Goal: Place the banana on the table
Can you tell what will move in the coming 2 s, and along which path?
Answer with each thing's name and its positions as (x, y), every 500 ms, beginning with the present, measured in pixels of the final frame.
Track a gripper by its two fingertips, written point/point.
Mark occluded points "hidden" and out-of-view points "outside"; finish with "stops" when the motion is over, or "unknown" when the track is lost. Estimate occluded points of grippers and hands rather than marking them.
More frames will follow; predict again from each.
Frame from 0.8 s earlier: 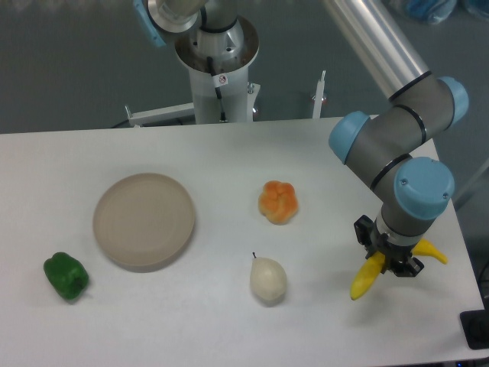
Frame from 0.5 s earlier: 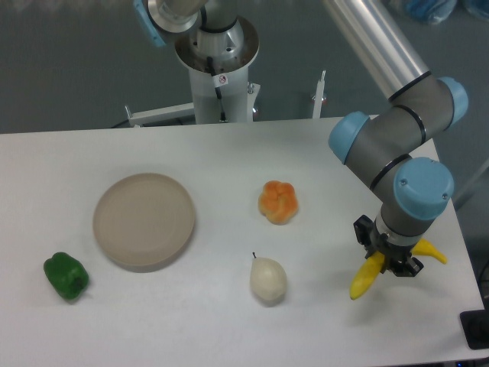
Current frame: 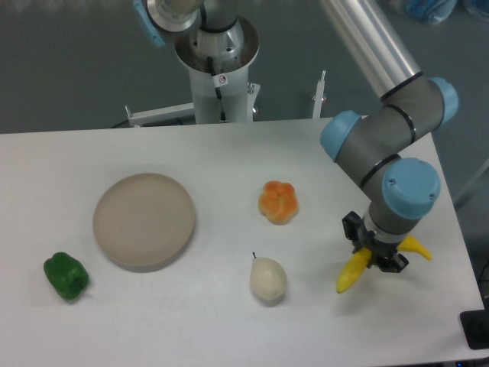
yellow banana: (380, 258) (345, 232) (323, 230) (314, 228) (315, 228)
robot gripper: (364, 250)/(377, 266) (332, 224)/(344, 239) (313, 220)/(325, 235) (312, 220)/(329, 240) (324, 223)/(352, 253)

